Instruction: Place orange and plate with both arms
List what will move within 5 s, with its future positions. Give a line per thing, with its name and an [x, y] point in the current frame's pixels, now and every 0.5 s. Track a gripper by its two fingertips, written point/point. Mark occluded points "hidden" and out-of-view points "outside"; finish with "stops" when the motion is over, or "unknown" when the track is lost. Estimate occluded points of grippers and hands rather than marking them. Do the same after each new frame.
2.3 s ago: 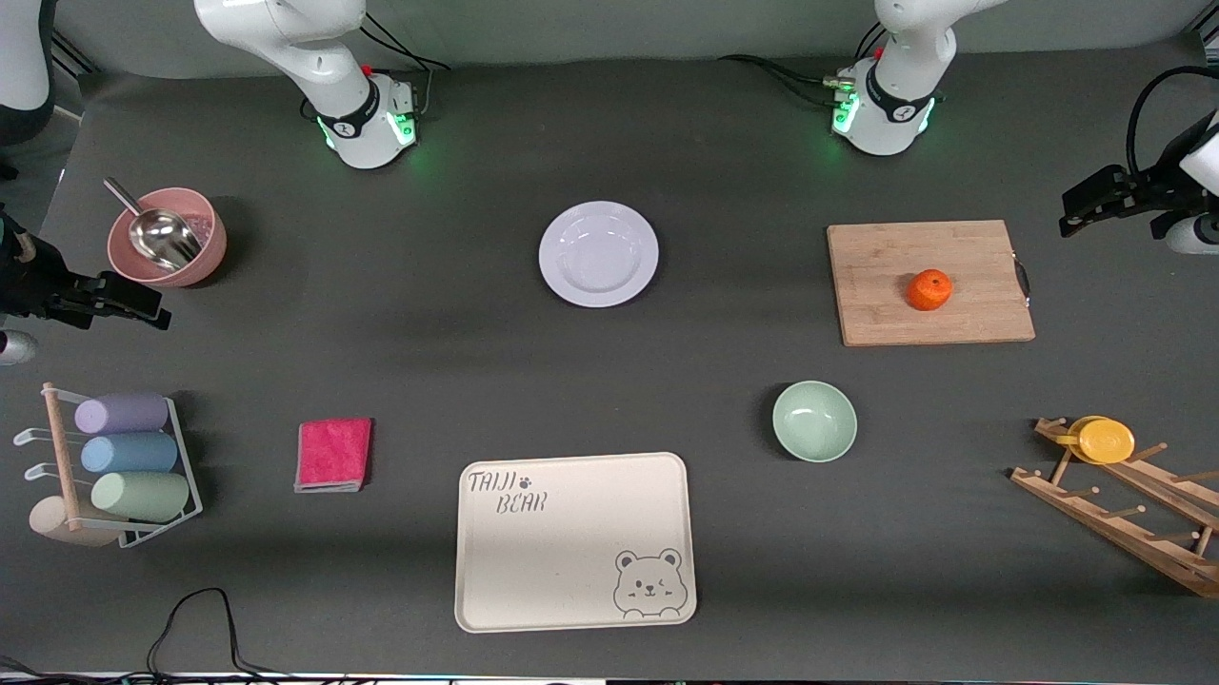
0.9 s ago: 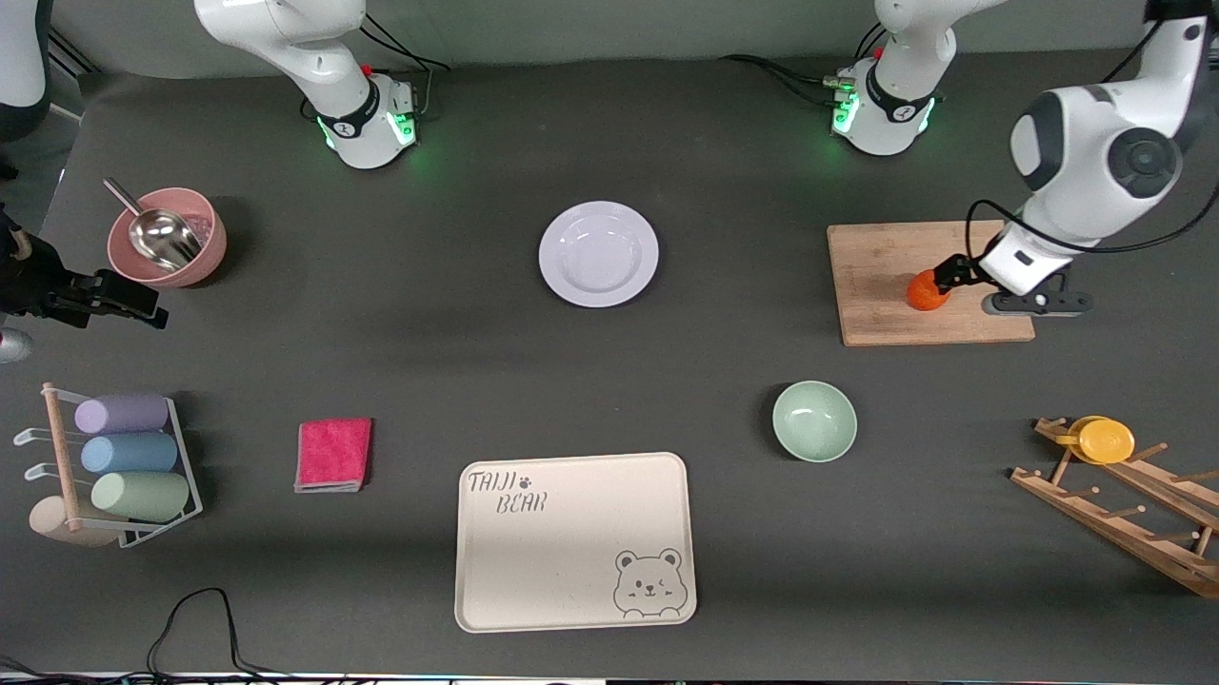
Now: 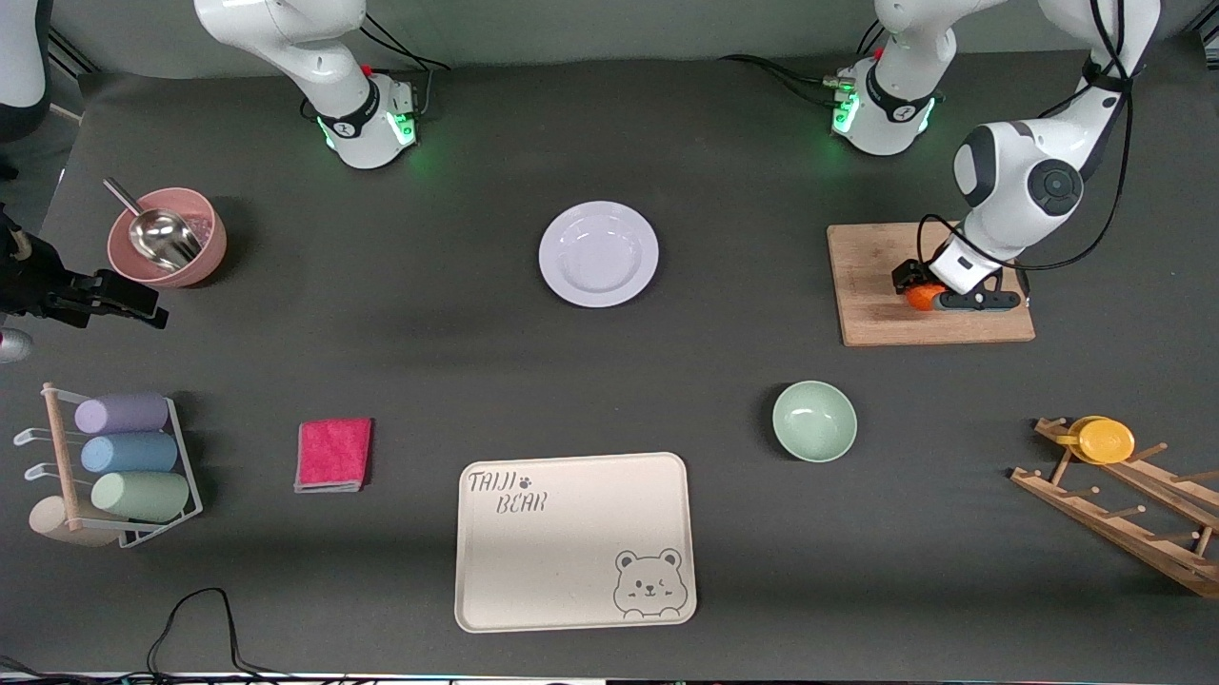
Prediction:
orange: [928, 291] [929, 297] [905, 291] [801, 244] [647, 233] hidden hidden [598, 261] stops
robot's left gripper: [900, 289]/[944, 289] [908, 294]/[942, 293] [883, 290]/[923, 284] [784, 239]/[827, 229] [619, 231]/[657, 220] [579, 262]/[612, 252] [578, 268]/[624, 255] [702, 280]/[762, 271] [934, 318]/[1003, 312] [1049, 310]/[1123, 306] [1050, 298]/[1128, 295]
robot's right gripper: [90, 321]/[162, 322] [99, 299]/[170, 299] [163, 226]/[231, 224] [226, 189]/[291, 185] [239, 193]/[295, 184] [325, 227]/[360, 210] [391, 267]/[406, 247] [425, 279]/[434, 259] [440, 270]/[447, 250] [445, 266]/[451, 252] [451, 263]/[453, 255]

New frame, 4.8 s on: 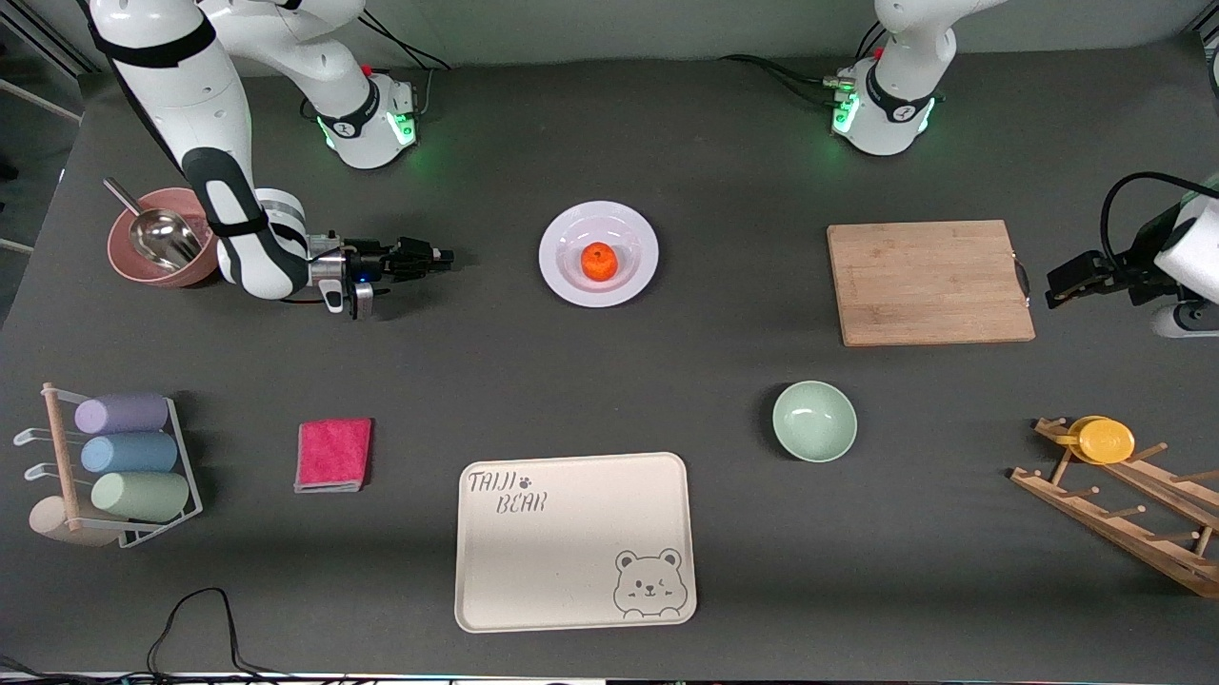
orange: [598, 261] [598, 261] [598, 261] [598, 261] [598, 261] [600, 265] [601, 269] [598, 336] [593, 425] [587, 514] [585, 522]
pale lavender plate: [598, 253] [598, 253] [598, 253] [598, 253] [598, 253] [600, 256] [601, 260] [598, 326] [594, 415] [589, 503] [587, 511]
robot's left gripper: [1054, 301]/[1130, 298] [1047, 297]/[1124, 294] [1022, 286]/[1099, 285] [1039, 279]/[1116, 276] [1038, 278]/[1114, 275] [1043, 262]/[1118, 259] [1046, 250]/[1120, 247] [1047, 258]/[1121, 255] [1047, 260]/[1121, 256] stops
robot's right gripper: [450, 263]/[453, 255] [453, 263]/[455, 255] [488, 264]/[490, 256] [525, 268]/[528, 260] [550, 269]/[553, 260] [557, 266]/[557, 265] [558, 275]/[559, 274] [526, 299]/[526, 298] [531, 434]/[531, 433] [529, 515]/[529, 515] [537, 516]/[537, 516]

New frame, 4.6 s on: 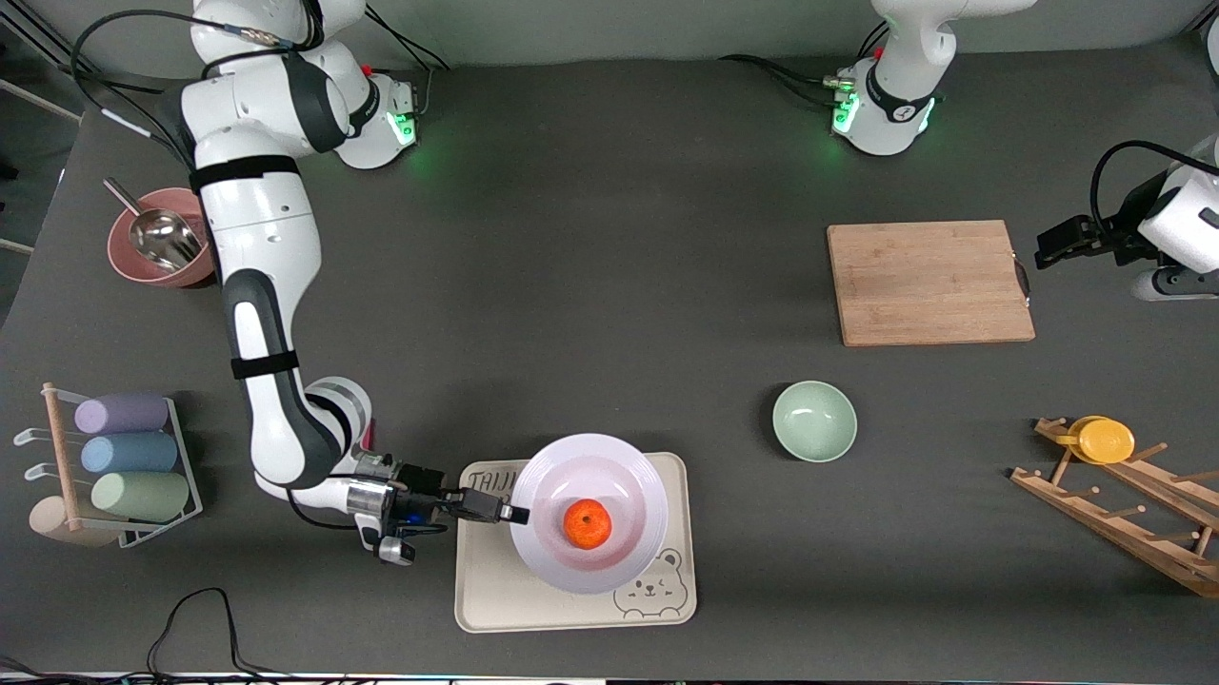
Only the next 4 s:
robot's right gripper: [530, 518]/[530, 518] [537, 516]/[537, 516] [535, 515]/[535, 515] [530, 516]/[534, 513] [493, 519]/[507, 512] [361, 506]/[396, 490] [168, 384]/[231, 370] [83, 295]/[161, 284] [80, 288]/[158, 279]

